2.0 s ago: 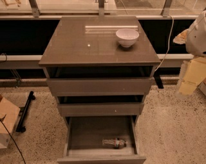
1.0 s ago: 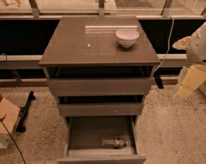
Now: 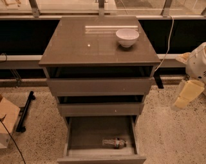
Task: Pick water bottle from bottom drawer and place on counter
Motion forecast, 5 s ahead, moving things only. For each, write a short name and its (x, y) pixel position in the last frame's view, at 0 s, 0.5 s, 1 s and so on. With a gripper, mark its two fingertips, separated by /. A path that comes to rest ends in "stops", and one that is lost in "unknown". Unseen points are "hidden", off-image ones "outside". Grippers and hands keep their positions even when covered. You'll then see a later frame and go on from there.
robot gripper with yellow fingers: (175, 109)/(176, 58) (164, 118)/(170, 70) (155, 122)/(162, 79) (150, 125)/(158, 86) (147, 128)/(158, 91) (144, 132)/(156, 96) (140, 137)/(152, 102) (135, 140)/(148, 108) (131, 141)/(143, 112) (129, 142)/(141, 114) (122, 144)/(134, 115)

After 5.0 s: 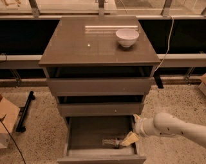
robot gripper with yellow fingers: (122, 144)/(134, 115) (119, 145)/(130, 117) (116, 146)/(126, 118) (114, 147)/(124, 119) (112, 148)/(122, 121) (110, 148)/(120, 123) (109, 147)/(119, 124) (108, 148)/(119, 127) (108, 148)/(118, 131) (109, 149)/(117, 134) (110, 148)/(116, 137)

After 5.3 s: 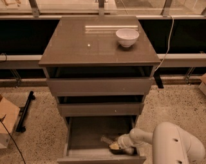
clear plastic water bottle: (112, 143) (113, 140) (113, 136) (115, 130) (118, 119) (121, 101) (121, 86) (120, 76) (116, 67) (114, 59) (112, 52)
robot gripper with yellow fingers: (110, 147)/(116, 139) (111, 144)/(116, 136) (113, 140)/(115, 131) (117, 135)/(117, 124) (121, 124)/(120, 111) (125, 107)/(123, 92) (127, 92)/(124, 76) (126, 82)/(122, 66) (120, 73)/(118, 58) (116, 65)/(116, 50) (114, 59)/(115, 45)

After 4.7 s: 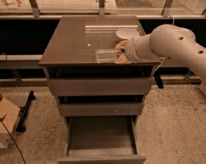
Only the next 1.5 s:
clear plastic water bottle: (113, 56) (112, 51) (110, 46) (109, 44)
robot gripper with yellow fingers: (115, 62)/(116, 48) (113, 57)/(115, 44) (110, 53)/(113, 40) (109, 52)/(114, 38)

